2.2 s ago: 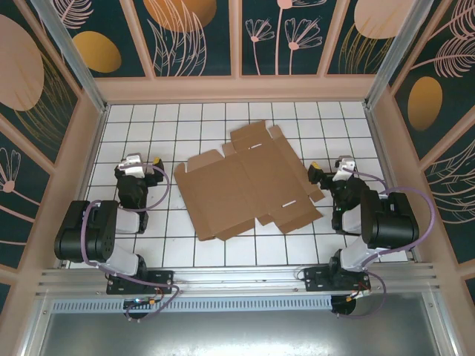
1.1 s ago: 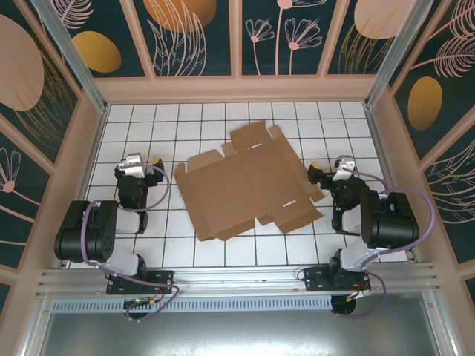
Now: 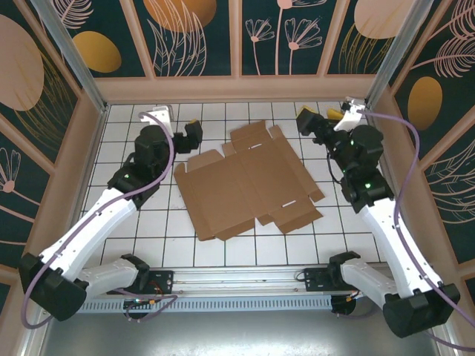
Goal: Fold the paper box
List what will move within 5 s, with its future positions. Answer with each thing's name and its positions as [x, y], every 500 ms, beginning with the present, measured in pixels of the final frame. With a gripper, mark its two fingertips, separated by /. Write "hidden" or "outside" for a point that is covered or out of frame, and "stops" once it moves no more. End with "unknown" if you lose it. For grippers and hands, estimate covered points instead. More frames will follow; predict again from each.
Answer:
brown cardboard box blank: [248, 182] [248, 182] [247, 181] [242, 179] [237, 177] [237, 177] [237, 176] [241, 172] stops
robot's left gripper: [166, 124]/[194, 122] [210, 172]/[210, 172] [209, 191]/[210, 191] [215, 197]/[216, 196] [224, 201]/[225, 201] [230, 179]/[230, 179] [221, 180]/[221, 180] [227, 166]/[227, 166] [224, 147]/[226, 146] [217, 178]/[218, 178] [209, 170]/[210, 170]
robot's right gripper: [301, 108]/[325, 111] [273, 172]/[275, 173] [277, 188]/[278, 188] [268, 164]/[268, 164] [253, 158]/[256, 158] [263, 145]/[263, 145] [268, 160]/[268, 160] [267, 191]/[267, 191] [261, 150]/[267, 151] [274, 167]/[274, 167] [268, 181]/[268, 181]

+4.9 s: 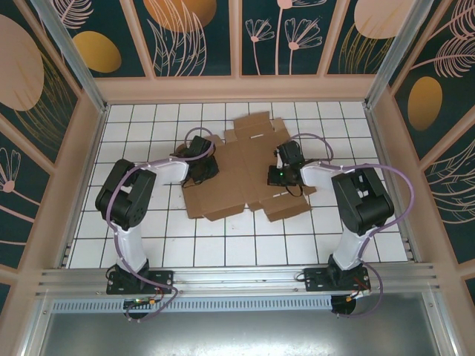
brown cardboard box blank: [242, 169] [240, 171] [240, 171] [240, 171] [240, 171] [240, 171] [239, 171] [238, 175] [235, 177] [238, 175] [252, 154]
robot's left gripper: [212, 172]/[212, 171] [209, 164]/[213, 162] [214, 178]/[218, 175] [213, 180]/[216, 178] [215, 180]/[217, 178] [214, 180]/[217, 178] [214, 180]/[215, 180] [218, 182]/[219, 182] [220, 182]/[220, 182] [222, 184]/[222, 184] [238, 191]/[240, 190]
robot's right gripper: [271, 179]/[271, 179] [259, 166]/[269, 167] [286, 161]/[299, 166] [290, 166]/[301, 171] [279, 162]/[285, 167] [276, 164]/[283, 168] [283, 169]/[284, 169] [284, 171]/[285, 172] [279, 171]/[282, 175] [280, 163]/[281, 163] [289, 136]/[290, 136]

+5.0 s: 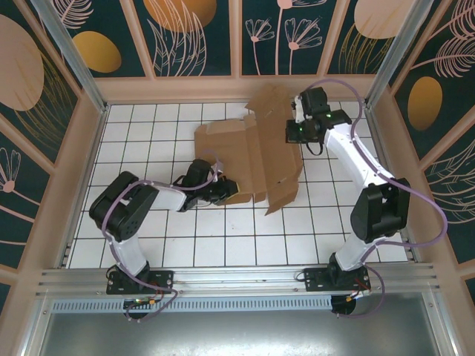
brown cardboard box blank: [252, 154] [242, 171] [237, 173] [236, 175] [235, 178] [235, 177] [237, 173] [237, 168] [240, 165] [247, 165] [247, 165]
robot's left gripper: [238, 191]/[240, 190] [222, 167]/[224, 166] [222, 189]/[222, 189] [228, 187]/[228, 187] [220, 181]/[220, 181] [214, 190]/[215, 190] [212, 189]/[212, 189] [212, 190]/[212, 189] [211, 187]/[211, 187] [210, 187]/[211, 187] [222, 201]/[223, 201]
robot's right gripper: [289, 136]/[290, 136] [280, 148]/[280, 148] [273, 145]/[274, 145] [239, 156]/[239, 155] [229, 165]/[230, 165] [234, 160]/[235, 160] [266, 145]/[266, 145] [258, 140]/[258, 139] [245, 138]/[249, 132] [272, 125]/[284, 122] [272, 160]/[280, 160]

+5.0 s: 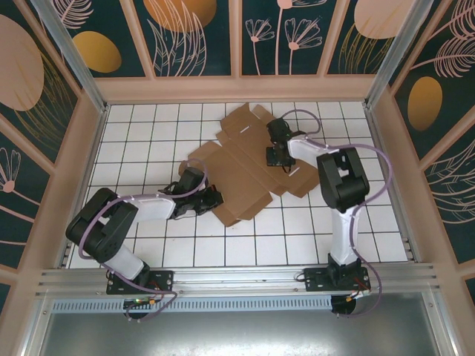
brown cardboard box blank: [247, 165] [240, 168] [229, 186] [228, 188] [228, 188] [220, 188] [234, 179] [233, 187] [234, 197] stops
robot's left gripper: [222, 200]/[222, 200] [244, 209]/[247, 208] [266, 206]/[271, 206] [217, 168]/[223, 167] [209, 169]/[215, 167] [204, 166]/[210, 164] [204, 168]/[211, 167] [203, 166]/[209, 165] [205, 165]/[211, 164] [221, 164]/[221, 164] [219, 167]/[219, 167]
robot's right gripper: [273, 161]/[281, 161] [252, 154]/[262, 153] [236, 171]/[245, 168] [255, 165]/[268, 168] [253, 220]/[265, 225] [252, 215]/[253, 215] [268, 206]/[269, 206] [271, 204]/[275, 202] [277, 204]/[286, 199] [267, 155]/[275, 155] [265, 164]/[266, 164]

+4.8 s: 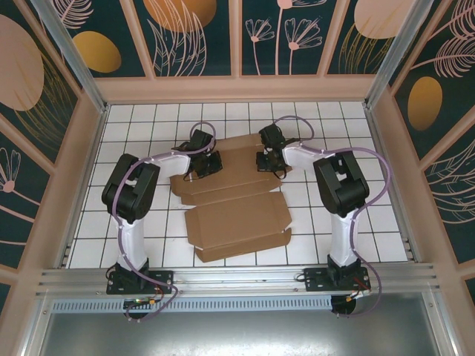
robot's right gripper: [263, 166]/[265, 166] [269, 167]/[270, 167] [271, 161]/[280, 162] [271, 132]/[283, 134] [263, 139]/[270, 140] [249, 136]/[256, 137] [280, 144]/[291, 146] [280, 156]/[288, 160] [275, 158]/[278, 160] [252, 158]/[261, 160] [245, 161]/[259, 162]

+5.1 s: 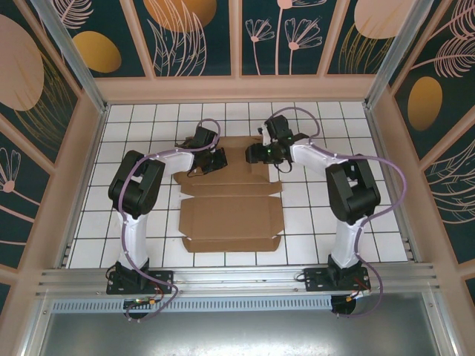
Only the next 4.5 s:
robot's left gripper: [224, 163]/[224, 163] [224, 163]/[224, 163] [222, 163]/[223, 163] [222, 163]/[223, 163] [223, 163]/[223, 163] [223, 163]/[223, 162] [223, 155]/[226, 154] [170, 143]/[184, 137] [173, 166]/[185, 161] [180, 163]/[181, 162]
robot's right gripper: [249, 158]/[264, 158] [268, 155]/[274, 155] [273, 160]/[274, 159] [278, 144]/[292, 144] [271, 181]/[281, 183] [251, 181]/[260, 181] [248, 160]/[260, 158] [240, 177]/[251, 172] stops

